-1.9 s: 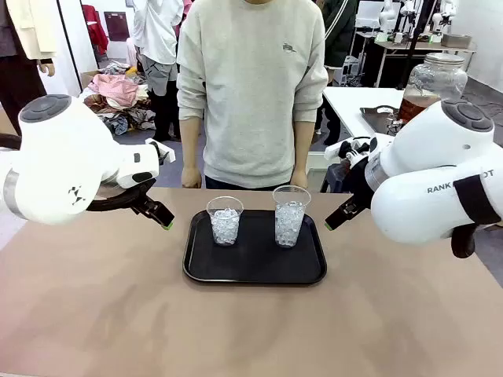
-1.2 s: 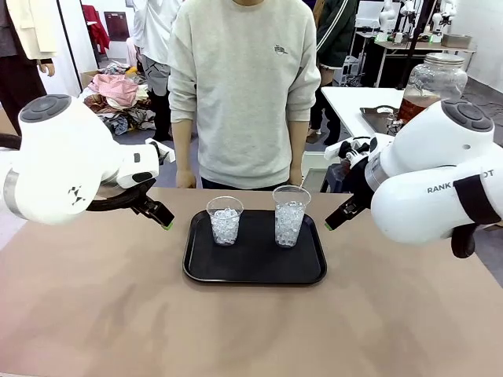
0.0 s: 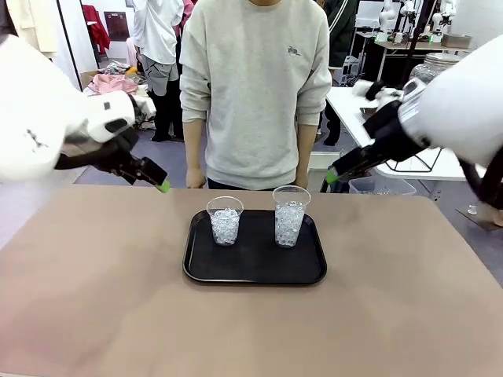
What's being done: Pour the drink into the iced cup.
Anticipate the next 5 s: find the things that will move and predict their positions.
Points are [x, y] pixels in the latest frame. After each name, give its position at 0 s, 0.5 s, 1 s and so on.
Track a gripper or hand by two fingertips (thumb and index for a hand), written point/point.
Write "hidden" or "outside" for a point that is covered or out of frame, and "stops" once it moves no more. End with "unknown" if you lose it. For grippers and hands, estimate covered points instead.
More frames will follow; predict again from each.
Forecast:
hand on the left: [204, 186]/[199, 191] [207, 187]/[203, 192] [210, 187]/[205, 193] [212, 187]/[207, 193] [210, 187]/[205, 194] [209, 188]/[204, 194] [210, 188]/[204, 194] [211, 188]/[205, 194] [211, 188]/[206, 194] [205, 153]/[205, 161] [247, 136]/[262, 150]
robot's left gripper: [165, 188]/[136, 180] [151, 162]/[126, 171] [148, 168]/[125, 177] [147, 158]/[124, 172] [135, 139]/[122, 169] [133, 144]/[126, 179] [145, 147]/[140, 182] stops
robot's right gripper: [353, 174]/[326, 180] [368, 164]/[345, 155] [372, 170]/[350, 158] [368, 174]/[346, 156] [379, 164]/[366, 129] [380, 177]/[374, 139] [371, 181]/[367, 143] stops

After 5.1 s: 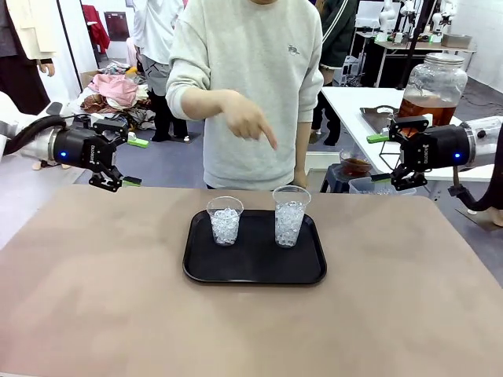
hand on the left: [258, 134]/[276, 149] [274, 162]/[286, 185] [275, 163]/[285, 188] [278, 165]/[287, 189] [279, 163]/[286, 187] [278, 160]/[286, 184] [277, 157]/[285, 181] [276, 157]/[284, 180] stops
hand on the right: [294, 186]/[299, 192] [294, 181]/[300, 187] [296, 185]/[302, 190] [303, 188]/[308, 193] [306, 189]/[311, 194] [308, 190]/[313, 195] stops
robot's right gripper: [371, 180]/[367, 143] [371, 180]/[367, 143] [371, 180]/[367, 143] [369, 178]/[366, 142] [364, 172]/[369, 151] [364, 176]/[371, 157] [363, 174]/[371, 162] [354, 179]/[363, 191] [342, 183]/[345, 202] [342, 183]/[345, 203] [336, 191]/[340, 211]

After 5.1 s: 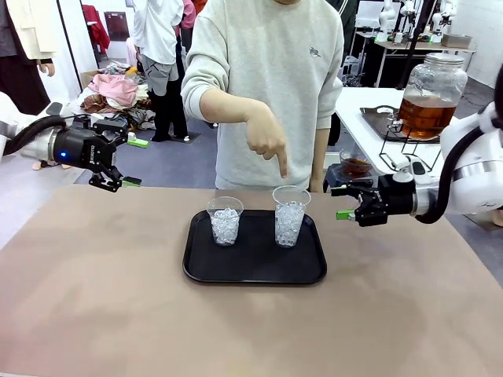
hand on the left: [277, 154]/[284, 177] [275, 153]/[285, 176] [271, 148]/[279, 169] [253, 129]/[249, 138] [230, 161]/[226, 169] [211, 187]/[206, 193] [209, 187]/[204, 194] [204, 188]/[199, 194] [199, 188]/[195, 194] [197, 188]/[192, 194] [195, 188]/[190, 194]
hand on the right: [310, 190]/[316, 196] [309, 190]/[315, 196] [308, 190]/[314, 196] [308, 190]/[314, 196] [307, 190]/[313, 196] [306, 189]/[312, 196] [304, 189]/[311, 195] [300, 188]/[306, 194] [296, 187]/[301, 194] [293, 187]/[298, 193] [291, 186]/[296, 192]
robot's right gripper: [333, 194]/[337, 214] [325, 203]/[330, 224] [325, 205]/[330, 225] [316, 208]/[321, 228] [305, 210]/[309, 230] [301, 212]/[305, 232] [296, 211]/[300, 231] [290, 213]/[295, 233] [286, 211]/[288, 229] [280, 211]/[283, 228] [277, 214]/[278, 225]

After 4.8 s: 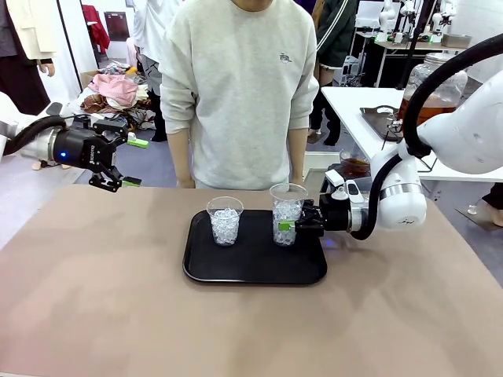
tall clear plastic cup with ice: [287, 214] [286, 212] [288, 186] [287, 159] stops
hand on the right: [291, 186]/[296, 192] [291, 186]/[296, 192] [290, 186]/[296, 192] [289, 186]/[296, 192] [281, 170]/[301, 176] [271, 149]/[306, 156] [265, 136]/[308, 145] stops
robot's right gripper: [278, 213]/[280, 226] [276, 214]/[278, 224] [278, 186]/[280, 197] [275, 155]/[278, 166] [276, 157]/[278, 167] [276, 157]/[278, 167] [276, 157]/[278, 167] [276, 157]/[278, 167] [276, 157]/[278, 167] [276, 157]/[278, 167] [288, 158]/[293, 176]

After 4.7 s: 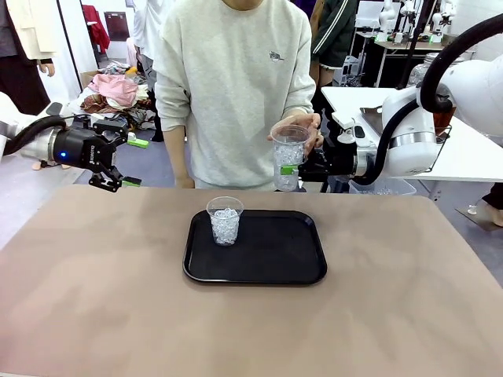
tall clear plastic cup with ice: [288, 158] [288, 157] [287, 155] [287, 154] [291, 150] [316, 136] [342, 138] [365, 144] [376, 143] stops
hand on the left: [194, 187]/[189, 193] [195, 187]/[190, 193] [196, 187]/[191, 194] [196, 188]/[192, 194] [212, 183]/[208, 189] [284, 159]/[282, 165] [352, 136]/[354, 145] [381, 125]/[384, 129] [395, 109]/[400, 106] [395, 110]/[400, 107] [400, 109]/[405, 106]
hand on the right: [268, 138]/[310, 146] [268, 136]/[308, 145] [267, 134]/[307, 143] [267, 132]/[306, 141] [274, 129]/[309, 137] [302, 120]/[334, 122] [331, 122]/[360, 122] [356, 129]/[378, 131] [367, 130]/[384, 132] stops
robot's right gripper: [278, 157]/[281, 170] [298, 161]/[303, 178] [322, 171]/[329, 189] [342, 183]/[350, 206] stops

